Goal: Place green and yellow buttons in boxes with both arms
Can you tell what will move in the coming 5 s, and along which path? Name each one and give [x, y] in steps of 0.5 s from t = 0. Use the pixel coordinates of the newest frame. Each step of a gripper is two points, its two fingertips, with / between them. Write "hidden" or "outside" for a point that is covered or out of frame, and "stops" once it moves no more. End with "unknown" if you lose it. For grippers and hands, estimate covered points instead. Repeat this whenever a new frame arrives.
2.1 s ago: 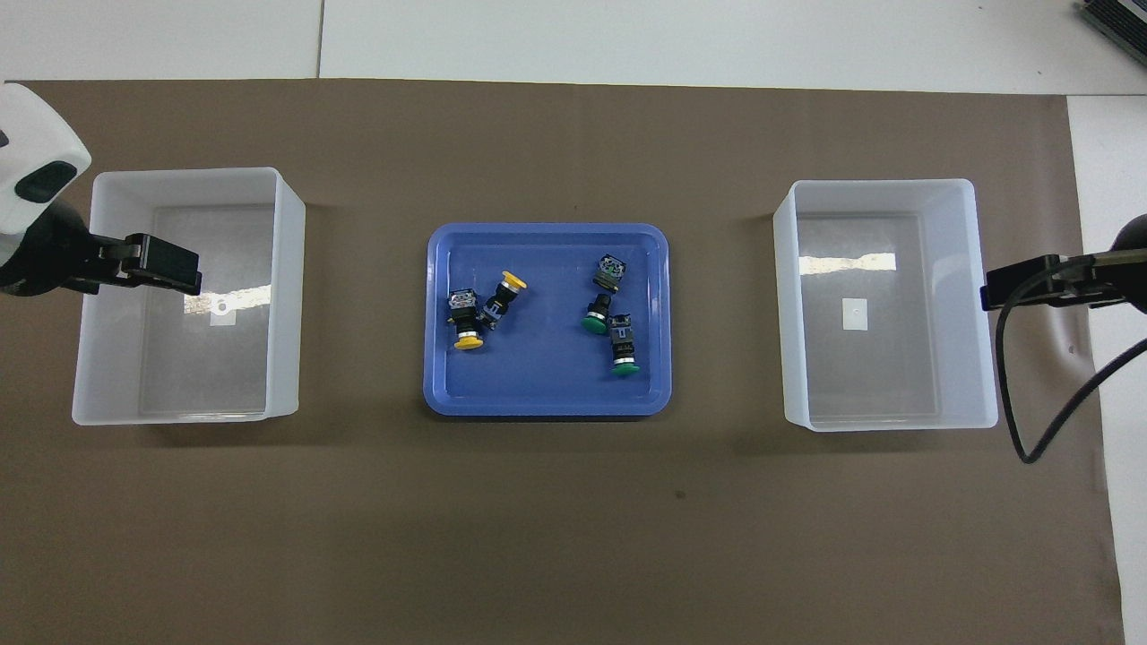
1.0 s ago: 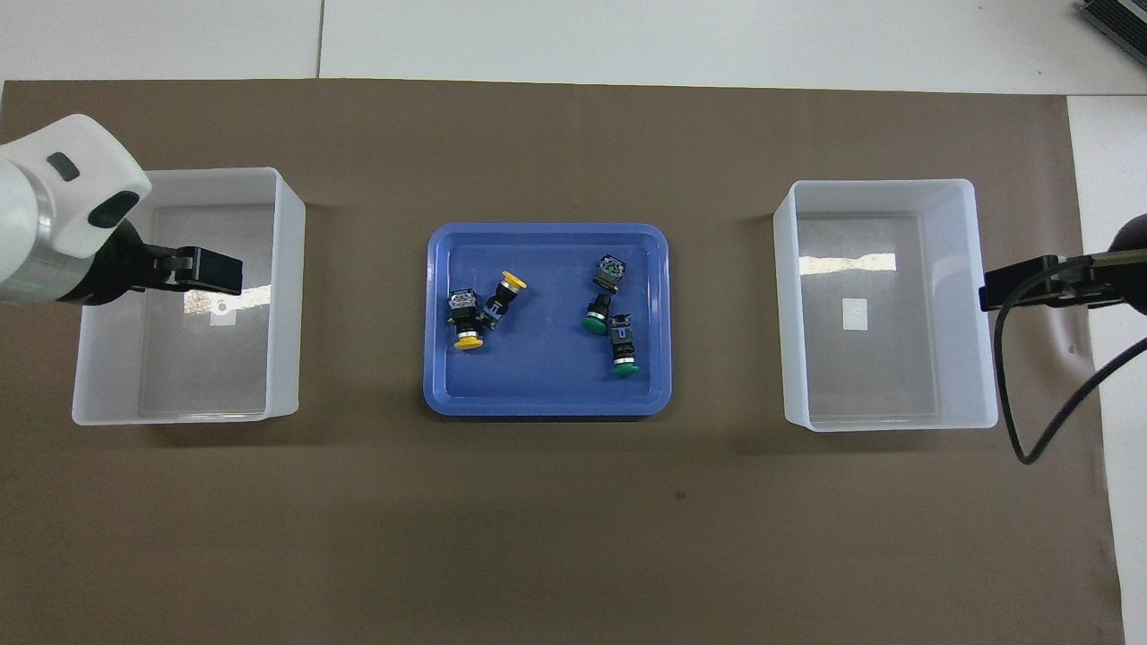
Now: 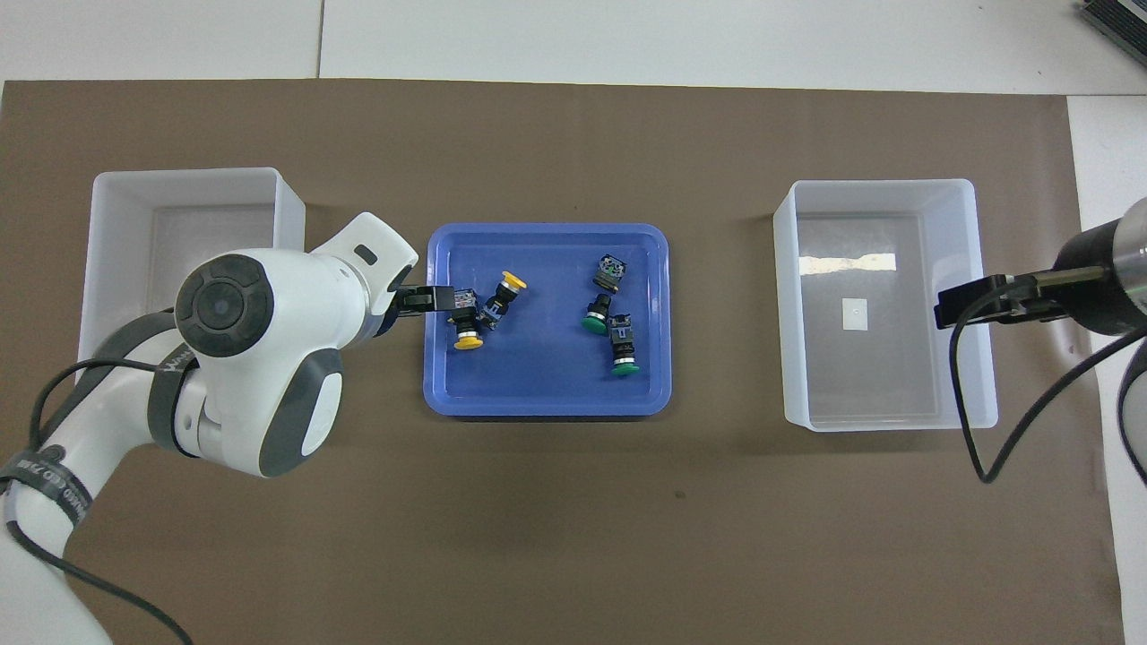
yellow push button: [466, 319] [466, 319] [466, 319] hidden hidden [401, 272] [272, 242] [207, 239] [223, 263] [235, 271] [235, 271]
yellow push button: [502, 297] [502, 297] [502, 297] [502, 297] [502, 297] [519, 312] stops
green push button: [622, 344] [622, 344] [622, 344] [622, 344] [622, 344] [618, 347] [632, 336] [760, 285] [894, 258] [896, 270] [891, 288]
robot's left gripper: [465, 307]/[401, 310] [490, 331]/[427, 330] [500, 337]/[446, 337] [488, 337]/[462, 337] [483, 332]/[456, 333] [428, 289]/[399, 293] [284, 262]/[253, 263] [216, 270]/[186, 266] [240, 286]/[212, 283] [242, 275]/[190, 269] [270, 242]/[212, 240]
robot's right gripper: [991, 292]/[900, 303] [807, 294]/[731, 307] [710, 314]/[645, 326] [676, 329]/[616, 344] [651, 343]/[604, 357] [631, 353]/[606, 360] [638, 348]/[616, 353] [795, 289]/[769, 289] [908, 268]/[884, 269] [906, 282]/[882, 284] [925, 259]/[861, 266]

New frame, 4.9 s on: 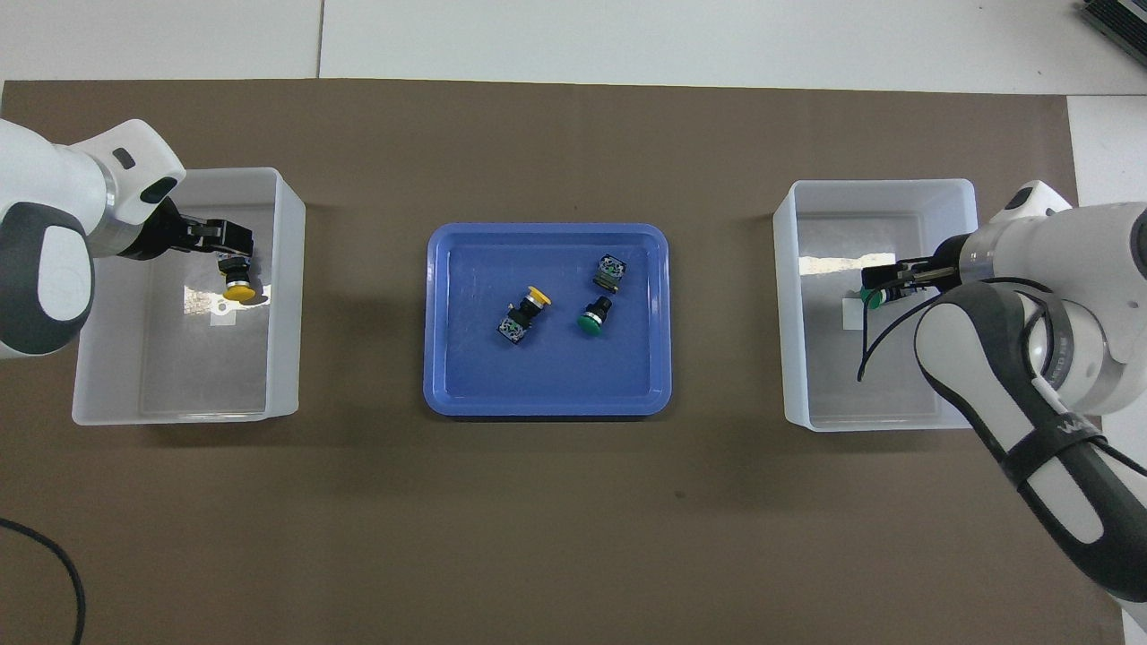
yellow push button: [523, 315] [523, 315] [523, 315] [523, 315] [523, 315] hidden hidden [368, 240] [191, 231] [185, 255] [185, 289]
black button contact block: [609, 272] [609, 272] [609, 272] [609, 272] [609, 272] [609, 272] [617, 267] [688, 238] [867, 206] [868, 229] [832, 270]
robot's left gripper: [244, 246]/[186, 242] [402, 260]/[349, 260] [475, 290]/[436, 286] [524, 308]/[487, 302] [528, 323]/[498, 317] [512, 311]/[485, 307] [436, 256]/[407, 257] [289, 228]/[257, 229] [196, 245]/[165, 247] [177, 282]/[148, 286] [197, 277]/[148, 285]
robot's right gripper: [928, 269]/[867, 276] [848, 246]/[781, 238] [718, 258]/[660, 229] [648, 279]/[595, 251] [639, 296]/[590, 276] [624, 295]/[600, 286] [661, 281]/[635, 269] [744, 257]/[717, 245] [875, 250]/[856, 229] [873, 279]/[853, 261] [888, 289]/[840, 261]

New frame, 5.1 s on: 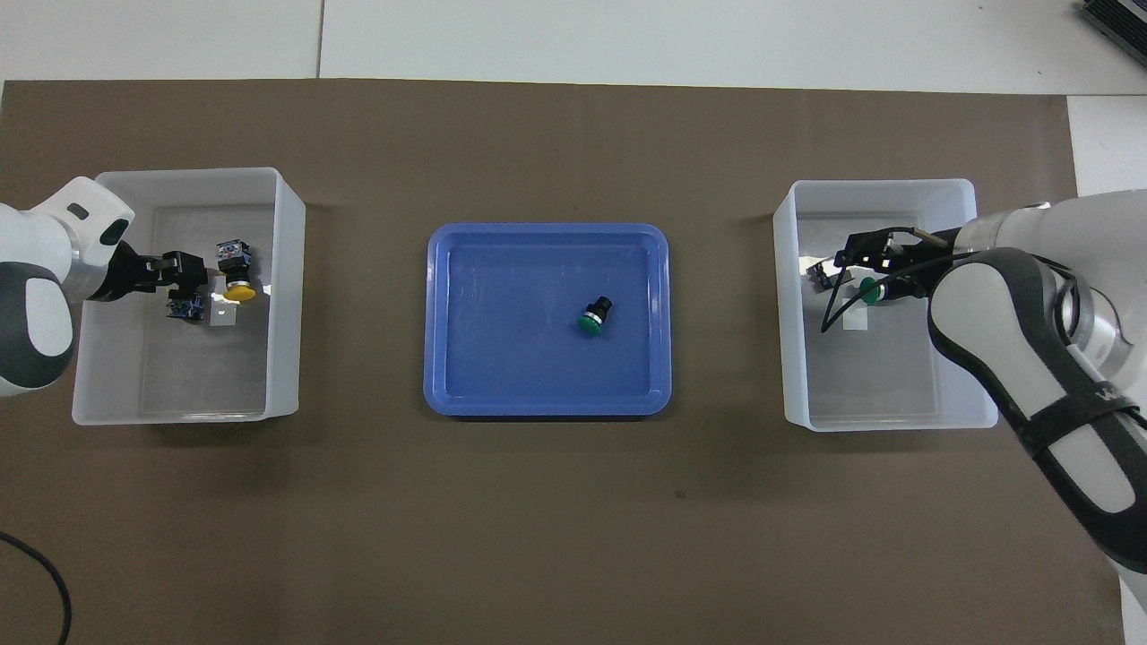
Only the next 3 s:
robot's left gripper: [198, 274]/[149, 283] [174, 242]/[113, 251] [192, 244]/[104, 254] [182, 288]/[82, 281] [208, 288]/[109, 276] [176, 276]/[76, 268] [176, 273]/[79, 267]
robot's right gripper: [889, 287]/[839, 260] [858, 246]/[790, 243] [863, 232]/[783, 232] [1014, 235]/[919, 232] [1092, 280]/[990, 276] [1101, 294]/[1001, 289] [1100, 294]/[999, 290]

